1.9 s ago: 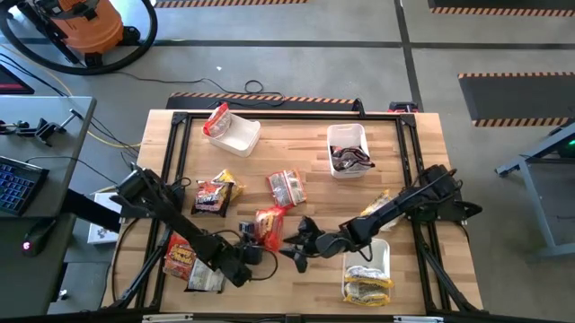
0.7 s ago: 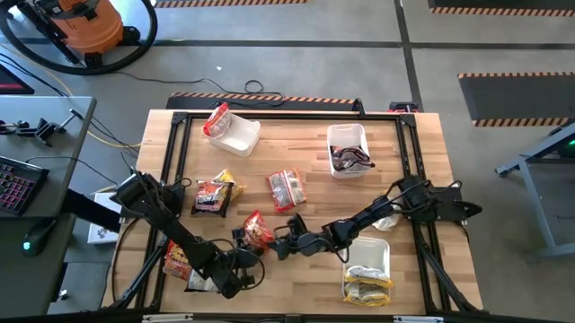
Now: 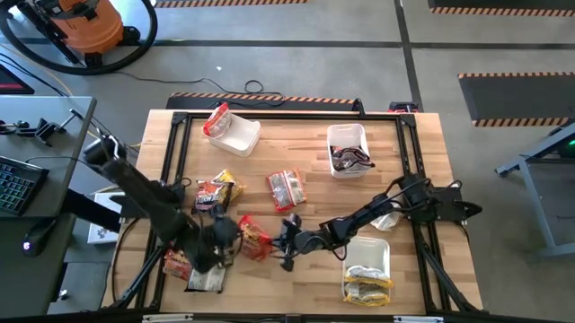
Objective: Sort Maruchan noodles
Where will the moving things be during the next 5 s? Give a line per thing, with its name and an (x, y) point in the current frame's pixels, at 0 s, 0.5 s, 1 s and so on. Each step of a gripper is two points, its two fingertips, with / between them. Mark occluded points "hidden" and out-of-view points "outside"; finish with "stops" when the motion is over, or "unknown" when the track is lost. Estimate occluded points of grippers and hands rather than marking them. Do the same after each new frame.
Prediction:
red noodle packet: (254, 239) (249, 234) (247, 227) (253, 210) (262, 207) (268, 218) (274, 224) (280, 230) (280, 232) (276, 225) (262, 190)
robot's left gripper: (244, 232)/(244, 235) (247, 219)/(245, 228) (240, 218)/(236, 230) (237, 213)/(237, 213) (248, 196)/(248, 197) (261, 207)/(261, 207) (276, 216)/(275, 216) (277, 217)/(277, 217) (279, 216)/(279, 216) (260, 187)/(260, 190) (247, 190)/(247, 191)
robot's right gripper: (268, 242)/(268, 242) (262, 231)/(262, 231) (254, 221)/(254, 221) (262, 214)/(262, 214) (293, 214)/(293, 212) (293, 203)/(290, 193) (287, 207)/(280, 198) (288, 219)/(278, 213) (286, 222)/(282, 220) (285, 220)/(284, 219) (272, 184)/(272, 183)

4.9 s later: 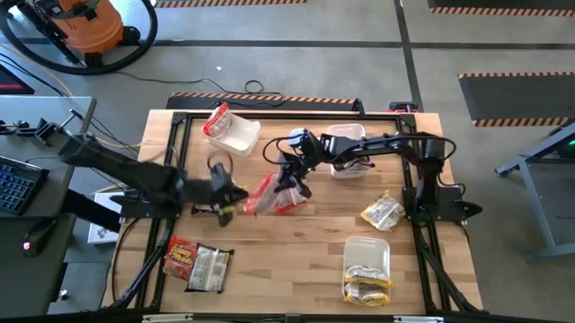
red noodle packet: (263, 195) (256, 173) (255, 173) (255, 174) (256, 174) (253, 170) (239, 146) (232, 117) (225, 120) (220, 125) (216, 124)
robot's left gripper: (248, 192)/(249, 194) (241, 176)/(243, 183) (250, 167)/(253, 181) (246, 159)/(249, 173) (251, 167)/(255, 180) (253, 174)/(253, 175) (230, 143)/(230, 143) (228, 113)/(228, 113) (221, 118)/(221, 118) (219, 123)/(219, 123) (212, 117)/(212, 117)
robot's right gripper: (275, 193)/(274, 192) (265, 172)/(265, 171) (263, 171)/(263, 170) (262, 170)/(262, 169) (261, 169)/(260, 168) (260, 168)/(260, 167) (275, 155)/(276, 147) (279, 158)/(279, 156) stops

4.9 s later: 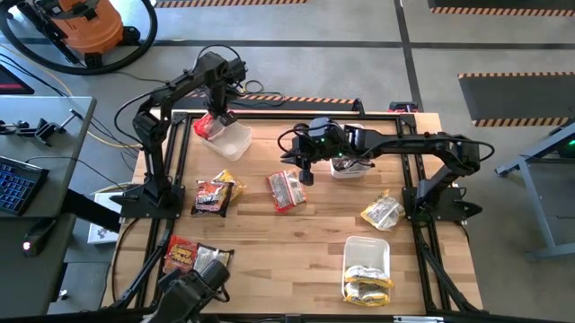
red noodle packet: (215, 125) (220, 123) (221, 125) (211, 127) (208, 127) (208, 127) (203, 129) (198, 133) (200, 132) (202, 128) (203, 127)
red noodle packet: (207, 124) (207, 124) (207, 124) (200, 125) (196, 125) (197, 124) (194, 125) (190, 129) (191, 128) (191, 124) (191, 123)
white plastic bin: (225, 137) (225, 137) (225, 138) (219, 139) (216, 139) (217, 138) (214, 139) (210, 143) (211, 142) (211, 135) (210, 133)
robot's left gripper: (213, 118)/(213, 118) (216, 119)/(216, 119) (217, 120)/(217, 120) (204, 129)/(204, 129) (203, 120)/(204, 122) (207, 113)/(211, 119) (215, 123)/(218, 127) (205, 127)/(205, 127) (208, 127)/(208, 127) (203, 115)/(205, 119) (206, 115)/(209, 121)

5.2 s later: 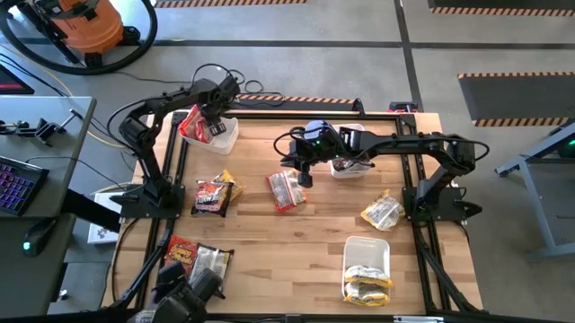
robot's left gripper: (204, 113)/(207, 120) (216, 110)/(219, 116) (213, 138)/(213, 138) (198, 132)/(198, 132) (208, 133)/(208, 133) (206, 134)/(206, 134) (208, 123)/(208, 123) (222, 147)/(222, 147) (212, 196)/(214, 202) (204, 207)/(210, 217) (208, 202)/(212, 209)
robot's right gripper: (281, 164)/(281, 162) (281, 164)/(281, 162) (281, 164)/(281, 162) (281, 164)/(281, 163) (282, 165)/(282, 163) (283, 166)/(283, 164) (284, 165)/(284, 164) (284, 170)/(284, 170) stops

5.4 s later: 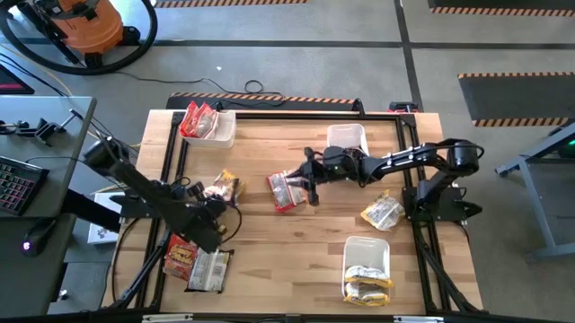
black noodle packet: (219, 194) (241, 197) (262, 201) (264, 193) (265, 185) (264, 180) (263, 176) (264, 171) (267, 166) (274, 170) (282, 176)
robot's left gripper: (220, 201)/(220, 201) (256, 202)/(256, 202) (265, 194)/(265, 194) (250, 180)/(250, 182) (247, 184)/(248, 188) (244, 177)/(249, 188) (251, 173)/(255, 185) (259, 169)/(261, 177) (259, 165)/(260, 165) (273, 166)/(273, 166) (286, 166)/(286, 166)
robot's right gripper: (286, 182)/(286, 178) (278, 210)/(274, 194) (268, 208)/(266, 197) (267, 200)/(267, 199) (271, 178)/(271, 178) (273, 167)/(273, 167) (272, 167)/(272, 167) (272, 167)/(272, 167) (280, 163)/(282, 157) (291, 165)/(292, 149) (290, 176)/(289, 162)

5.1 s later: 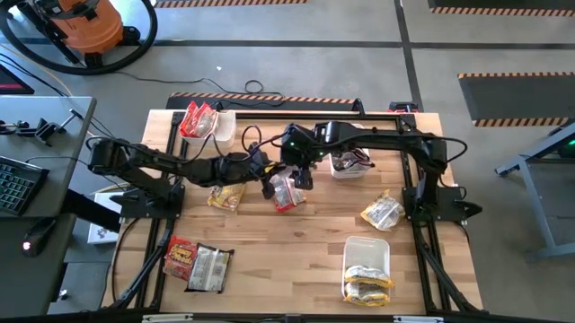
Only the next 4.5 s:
black noodle packet: (284, 178) (278, 188) (272, 198) (271, 198) (270, 198) (270, 196) (269, 193) (271, 187) (271, 187) (271, 192)
robot's left gripper: (285, 166)/(286, 166) (283, 167)/(284, 169) (266, 169)/(267, 172) (255, 204)/(256, 212) (256, 209)/(260, 221) (258, 204)/(263, 212) (263, 201)/(263, 201) (269, 193)/(269, 193) stops
robot's right gripper: (290, 176)/(290, 163) (293, 168)/(293, 168) (299, 156)/(299, 155) (293, 162)/(293, 152) (291, 160)/(291, 150) (293, 161)/(293, 151) (292, 180)/(290, 169) (283, 201)/(279, 184) (279, 201)/(274, 186) (275, 197)/(274, 191)

